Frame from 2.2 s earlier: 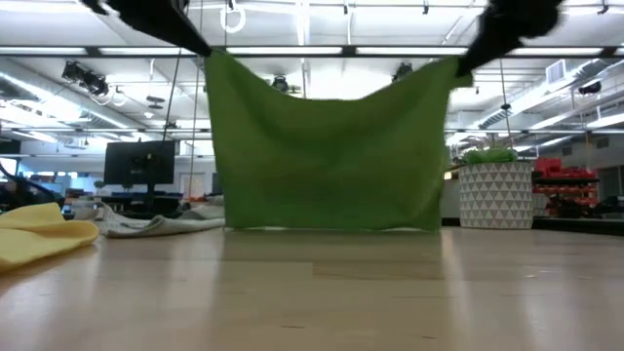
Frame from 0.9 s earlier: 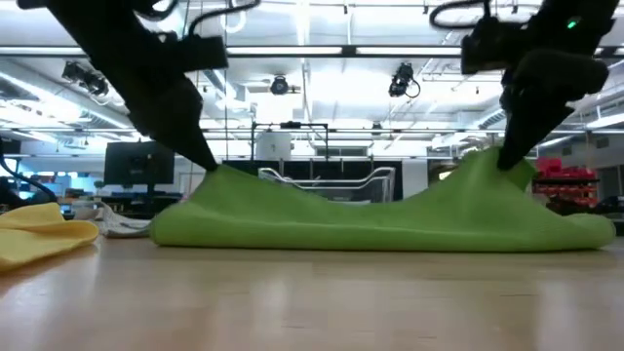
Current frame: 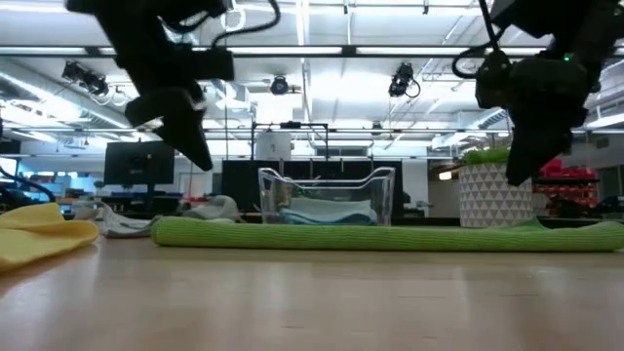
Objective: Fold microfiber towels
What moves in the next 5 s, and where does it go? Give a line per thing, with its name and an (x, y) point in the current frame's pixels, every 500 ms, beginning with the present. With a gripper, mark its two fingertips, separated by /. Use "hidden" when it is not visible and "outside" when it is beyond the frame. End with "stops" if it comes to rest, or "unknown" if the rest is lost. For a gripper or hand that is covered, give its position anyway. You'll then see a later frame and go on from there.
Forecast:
green microfiber towel: (388, 236) (388, 236) (388, 236) (388, 236) (389, 236) (386, 235) (383, 234) (382, 234) (380, 233) (375, 231) (365, 228)
robot's left gripper: (210, 169)/(209, 169) (235, 174)/(234, 171) (216, 214)/(210, 210) (214, 221)/(211, 219) (217, 237)/(212, 235) (210, 233)/(209, 233) (211, 216)/(210, 216) (211, 216)/(211, 216) (212, 215)/(212, 215) (216, 214)/(216, 213) (201, 189)/(201, 189)
robot's right gripper: (511, 179)/(514, 185) (542, 192)/(545, 200) (532, 205)/(534, 213) (527, 204)/(529, 211) (526, 203)/(528, 211) (538, 211)/(538, 212) (532, 215)/(534, 220) (531, 220)/(531, 222) (539, 233)/(539, 235) (535, 235)/(534, 235) (508, 198)/(508, 198)

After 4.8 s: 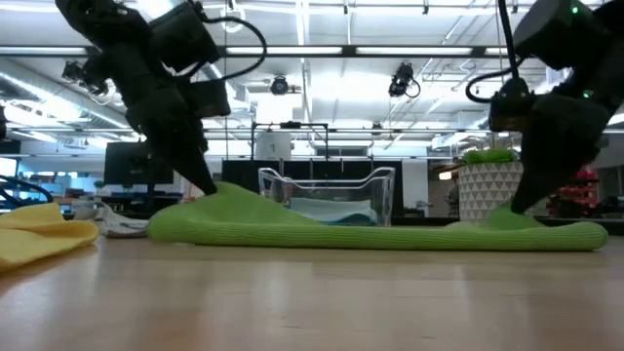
green microfiber towel: (371, 230) (356, 225) (364, 227) (362, 226) (358, 225) (353, 226) (347, 232) (345, 233) (340, 235) (343, 237) (346, 238)
robot's left gripper: (211, 194)/(211, 194) (188, 197)/(188, 197) (191, 204)/(184, 204) (194, 224)/(192, 224) (196, 215)/(195, 215) (197, 191)/(197, 191) (195, 201)/(195, 202) (211, 203)/(208, 202) (189, 239)/(188, 239) (227, 205)/(227, 205) (195, 225)/(194, 225)
robot's right gripper: (516, 212)/(516, 213) (505, 185)/(505, 185) (504, 184)/(504, 184) (502, 183)/(502, 183) (494, 181)/(495, 181) (485, 177)/(485, 177) (481, 185)/(484, 187) (463, 177)/(464, 178) (475, 235)/(475, 235) (437, 167)/(438, 168) (427, 187)/(427, 188)

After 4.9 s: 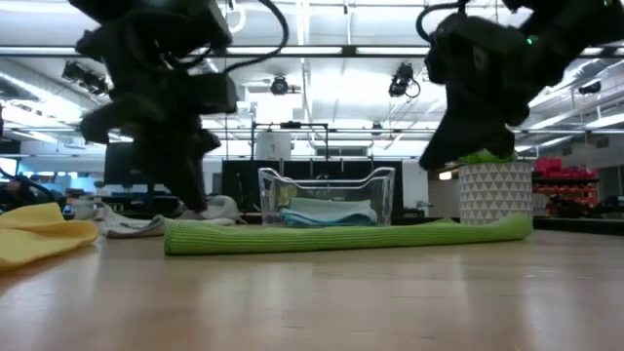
green microfiber towel: (343, 237) (358, 243) (373, 250) (382, 253) (381, 250) (380, 252) (380, 253) (380, 253) (380, 254) (384, 213) (418, 159)
robot's left gripper: (199, 213)/(198, 213) (203, 253)/(202, 253) (309, 244)/(309, 244) (221, 149)/(220, 149) (181, 172)/(179, 171) (173, 171)/(172, 171) (166, 179)/(163, 178) (166, 180)/(163, 179) (166, 182)/(162, 181) (183, 169)/(160, 162) (228, 163)/(185, 159)
robot's right gripper: (422, 167)/(422, 168) (449, 200)/(449, 200) (451, 219)/(452, 219) (432, 231)/(433, 231) (379, 223)/(379, 224) (381, 110)/(381, 111) (463, 89)/(437, 113) (527, 205)/(452, 193) (508, 283)/(448, 252) (476, 246)/(471, 244) (501, 14)/(491, 23)

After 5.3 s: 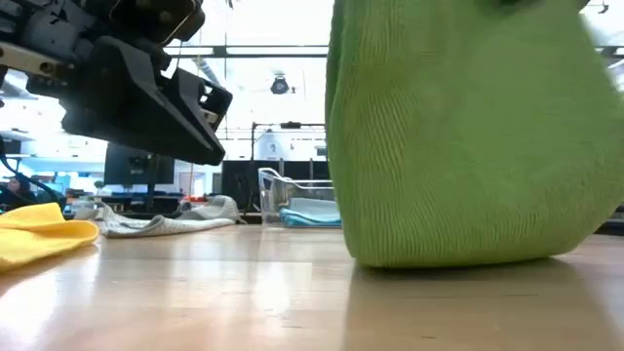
green microfiber towel: (468, 132) (460, 191) (459, 208) (460, 221) (463, 229) (466, 235) (465, 235) (464, 235) (464, 235) (463, 234) (464, 230)
robot's left gripper: (220, 159)/(208, 157) (222, 150)/(221, 149) (213, 154)/(211, 153) (213, 155)/(211, 155) (209, 163)/(207, 163) (231, 166)/(230, 166) (306, 143)/(306, 143) (307, 145)/(307, 145) (360, 176)/(356, 177) (396, 234)/(398, 246) (404, 227)/(404, 228)
robot's right gripper: (496, 10)/(493, 17) (446, 118)/(447, 118) (446, 156)/(448, 157) (440, 176)/(443, 176) (437, 116)/(449, 118) (459, 163)/(459, 165) (437, 221)/(437, 221) (428, 214)/(429, 213) (438, 153)/(437, 154) (451, 121)/(442, 128) (500, 163)/(473, 170)

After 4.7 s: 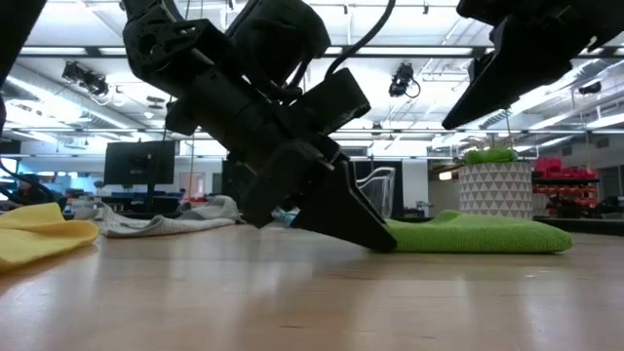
green microfiber towel: (462, 234) (465, 227) (468, 214) (466, 180) (449, 175) (440, 203) (437, 209) (437, 209) (436, 210) (434, 216) (433, 218)
robot's left gripper: (392, 241)/(392, 248) (407, 220)/(408, 220) (416, 199)/(417, 199) (396, 155)/(400, 140) (310, 144)/(307, 125) (299, 150)/(297, 139) (315, 142)/(313, 133) (358, 142)/(359, 142) (403, 189)/(404, 189) (397, 209)/(398, 208) (394, 214)/(394, 214)
robot's right gripper: (455, 121)/(445, 129) (513, 196)/(480, 192) (485, 230)/(472, 215) (475, 159)/(474, 158) (446, 135)/(446, 135) (424, 193)/(424, 193) (415, 189)/(413, 189) (462, 127)/(461, 133) (468, 157)/(467, 158) (452, 183)/(453, 183) (435, 135)/(435, 135)

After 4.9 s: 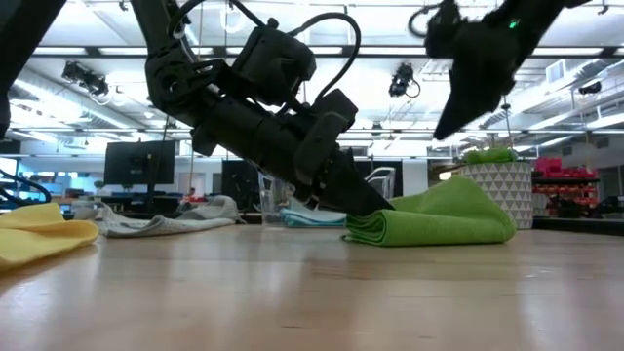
green microfiber towel: (433, 218) (433, 219) (430, 227) (427, 226) (426, 225) (426, 225) (426, 225) (425, 226) (423, 226) (421, 221) (419, 209)
robot's left gripper: (393, 216)/(393, 215) (394, 212)/(394, 212) (392, 218)/(392, 217) (379, 211)/(379, 211) (379, 207)/(379, 207) (367, 181)/(368, 181) (371, 196)/(370, 209) (379, 200)/(381, 221) (390, 222)/(391, 244) (384, 231)/(384, 234) (394, 186)/(395, 187)
robot's right gripper: (438, 141)/(439, 141) (429, 174)/(429, 174) (435, 226)/(436, 226) (432, 229)/(433, 229) (433, 229)/(433, 229) (432, 229)/(433, 228) (432, 228)/(432, 228) (429, 226)/(430, 226) (428, 225)/(429, 225) (435, 197)/(436, 197) (445, 173)/(429, 170)

